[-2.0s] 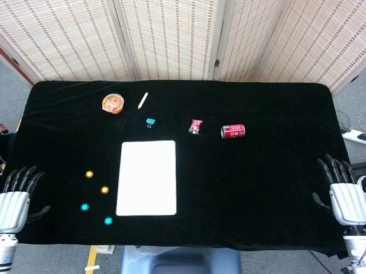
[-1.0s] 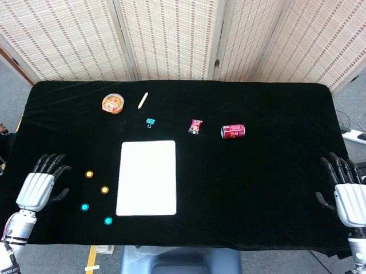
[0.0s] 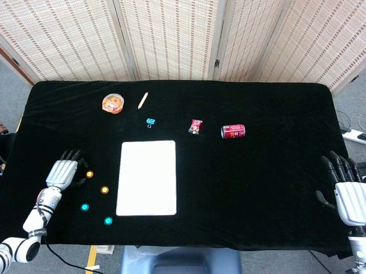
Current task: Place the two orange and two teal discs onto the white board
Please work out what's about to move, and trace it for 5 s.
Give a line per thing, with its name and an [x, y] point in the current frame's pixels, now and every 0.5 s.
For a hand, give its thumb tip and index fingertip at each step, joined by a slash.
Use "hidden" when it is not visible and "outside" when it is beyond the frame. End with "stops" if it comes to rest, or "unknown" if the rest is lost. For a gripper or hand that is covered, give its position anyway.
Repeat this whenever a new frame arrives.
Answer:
orange disc: [89, 174] [89, 174] [89, 175] [101, 171] [120, 166] [126, 165] stops
orange disc: [105, 190] [105, 190] [105, 190] [105, 190] [105, 190] [105, 190] [105, 190] [105, 190] [105, 190] [107, 188] [116, 175]
left robot hand: [85, 179]/[88, 167] [89, 180]/[91, 169] [90, 180]/[92, 171] [102, 176]/[104, 167] [120, 171]/[123, 162] [119, 172]/[125, 160] [108, 189]/[112, 179] [104, 196]/[109, 186] [103, 195]/[107, 186] [105, 192]/[109, 183] [114, 179]/[118, 170]
right robot hand: [317, 191]/[322, 157] [317, 192]/[323, 157] [318, 192]/[324, 158] [319, 192]/[326, 158] [322, 193]/[330, 158] [322, 192]/[330, 158] [317, 191]/[323, 157] [317, 192]/[322, 158] [318, 193]/[323, 159] stops

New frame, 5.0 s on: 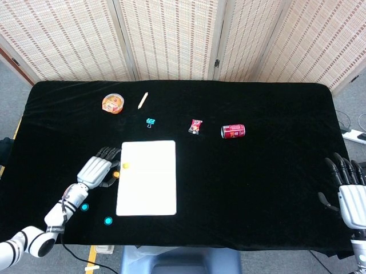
orange disc: [116, 174] [133, 166] [138, 165] stops
teal disc: [85, 207] hidden hidden hidden [85, 207] [85, 207] [85, 207] [85, 207] [86, 206] [94, 197] [112, 185]
left robot hand: [114, 179]/[118, 170] [131, 171]/[136, 162] [135, 170]/[140, 160] [131, 172]/[138, 161] [111, 182]/[117, 173] [89, 202]/[95, 192] [82, 211]/[88, 201] [83, 212]/[88, 203] [84, 211]/[89, 202] [93, 202]/[97, 193] [110, 191]/[115, 182]

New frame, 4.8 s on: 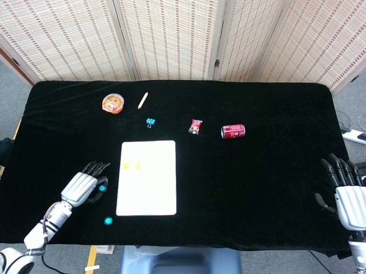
teal disc: [102, 188] [122, 182] [126, 186] stops
teal disc: [108, 221] [108, 221] [108, 221] [108, 221] [108, 221] [108, 221] [108, 221] [108, 221] [108, 221] [106, 215] [124, 194]
left robot hand: [101, 194]/[106, 184] [121, 188]/[126, 179] [125, 191]/[130, 183] [118, 194]/[124, 183] [110, 201]/[116, 188] [99, 224]/[106, 213] [105, 226]/[113, 215] [105, 226]/[113, 216] [106, 226]/[112, 218] [105, 220]/[109, 212] [123, 199]/[128, 191]

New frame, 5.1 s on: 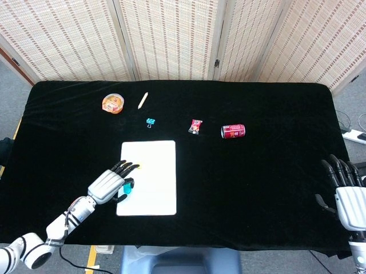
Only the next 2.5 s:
teal disc: [128, 190] [140, 187] stops
left robot hand: [126, 195]/[132, 187] [140, 192]/[145, 184] [139, 191]/[144, 183] [130, 187]/[141, 167] [88, 179]/[92, 154] [54, 188]/[51, 164]
right robot hand: [316, 195]/[322, 160] [316, 194]/[322, 160] [318, 195]/[324, 160] [319, 195]/[326, 160] [322, 195]/[329, 160] [320, 197]/[327, 163]

